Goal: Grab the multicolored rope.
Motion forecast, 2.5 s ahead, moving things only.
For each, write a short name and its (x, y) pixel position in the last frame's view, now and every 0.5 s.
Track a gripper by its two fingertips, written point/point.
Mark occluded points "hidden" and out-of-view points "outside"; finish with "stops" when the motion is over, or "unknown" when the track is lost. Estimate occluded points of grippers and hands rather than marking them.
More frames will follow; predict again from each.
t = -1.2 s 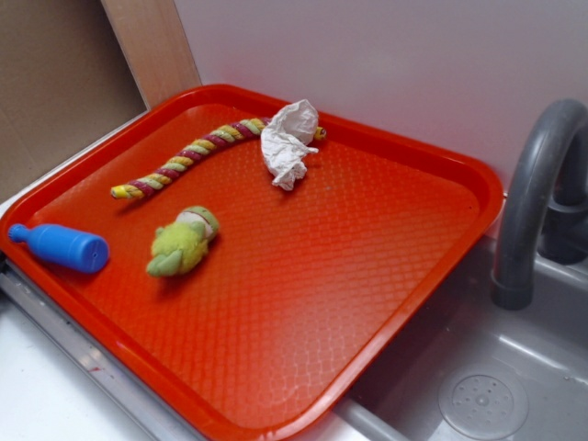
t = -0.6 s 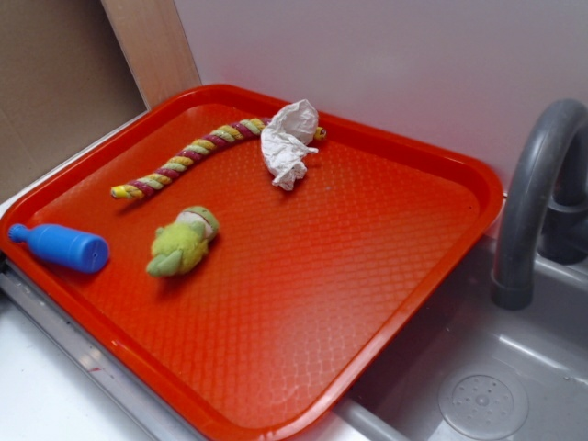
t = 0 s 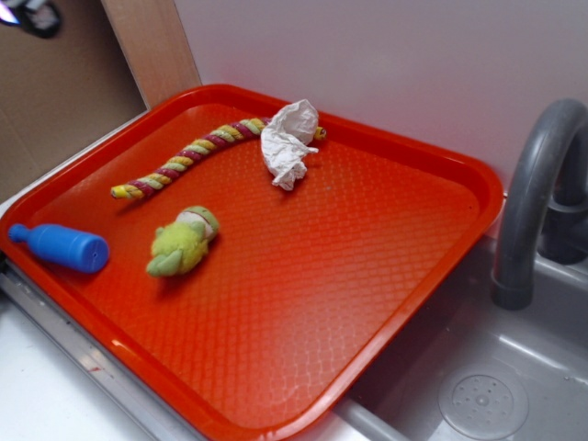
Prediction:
multicolored rope: (212, 142) (212, 142) (211, 142) (207, 141) (198, 104) (179, 41)
crumpled white paper: (288, 143) (288, 143) (287, 143) (282, 143) (279, 143) (274, 144)
robot's right gripper: (30, 21)/(60, 31) (148, 100)/(177, 112) (174, 138)/(203, 154) (184, 148)/(205, 163) (174, 131)/(186, 143) (144, 37)/(158, 44)

